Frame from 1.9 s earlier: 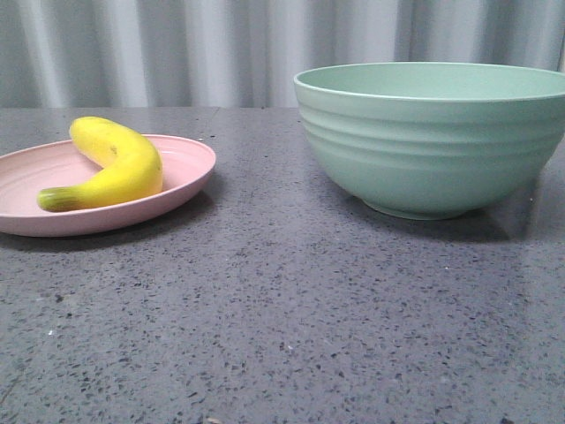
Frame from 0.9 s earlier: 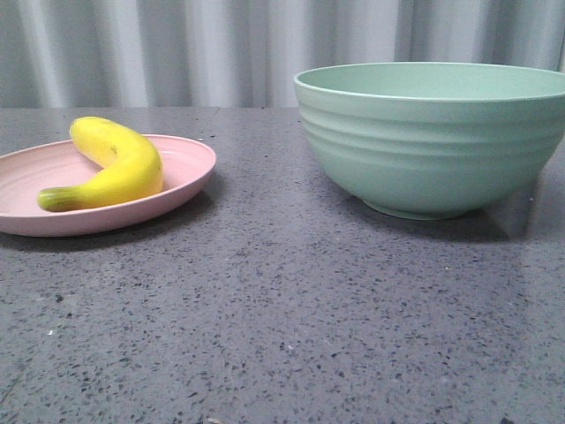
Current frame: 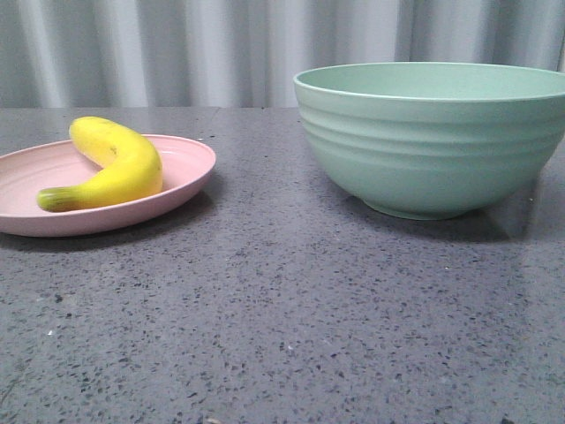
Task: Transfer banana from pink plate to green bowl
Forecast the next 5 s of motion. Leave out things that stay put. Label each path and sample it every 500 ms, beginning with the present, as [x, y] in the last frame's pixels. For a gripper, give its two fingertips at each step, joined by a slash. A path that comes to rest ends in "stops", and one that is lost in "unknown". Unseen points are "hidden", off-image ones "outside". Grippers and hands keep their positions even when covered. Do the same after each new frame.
yellow banana: [118, 166] [118, 166] [118, 166] [118, 166] [118, 166] [118, 166] [118, 166] [118, 166] [120, 167] [124, 160] [136, 67]
left black gripper: outside outside outside outside outside outside outside [84, 170]/[160, 158] [95, 182]/[159, 178] [104, 174]/[157, 177] [112, 71]/[169, 77]

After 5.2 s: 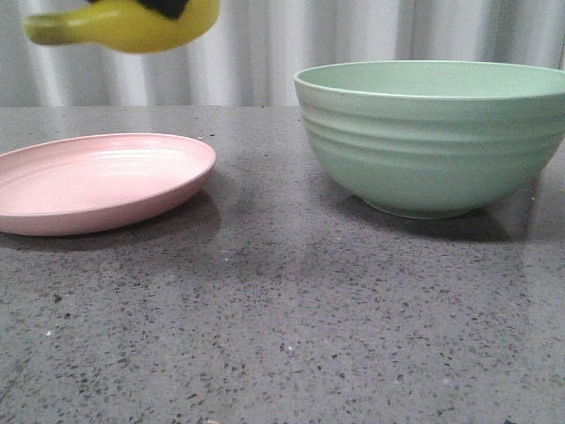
yellow banana: [143, 11] [161, 7] [166, 24] [237, 19] [352, 5] [426, 54] [428, 82] [415, 101] [410, 108] stops
left black gripper: [117, 9]/[176, 18] [132, 2]/[194, 12] [133, 18]/[198, 34] outside outside outside outside outside outside outside outside

